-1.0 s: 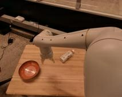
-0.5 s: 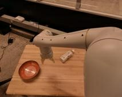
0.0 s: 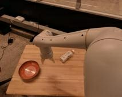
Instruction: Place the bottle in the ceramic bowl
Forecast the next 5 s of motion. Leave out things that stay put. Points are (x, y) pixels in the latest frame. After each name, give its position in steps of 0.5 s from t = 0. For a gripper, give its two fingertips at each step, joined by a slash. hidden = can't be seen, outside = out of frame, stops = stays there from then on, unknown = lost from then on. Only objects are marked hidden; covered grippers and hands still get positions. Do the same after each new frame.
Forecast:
robot's right gripper: (43, 64)/(55, 63) (43, 64)/(55, 63) (43, 64)/(55, 63) (44, 64)/(55, 63) (48, 61)/(59, 60) (53, 59)/(63, 59) (57, 58)/(67, 60) (58, 56)/(67, 58) (58, 56)/(68, 57) (61, 56)/(70, 59) (61, 56)/(70, 59)

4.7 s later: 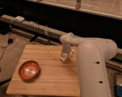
small white bottle: (67, 56) (67, 56) (67, 56) (67, 56) (64, 57) (56, 59) (45, 63) (37, 66) (31, 66) (29, 66) (28, 68)
robot's right gripper: (62, 57)/(70, 59) (62, 56)/(70, 59) (62, 57)/(70, 60) (65, 59)/(69, 60) (65, 59)/(66, 59) (58, 62)/(58, 62) (47, 66)/(47, 66) (38, 69)/(39, 68) (31, 71)/(36, 68) (24, 73)/(35, 64) (25, 75)/(35, 66)

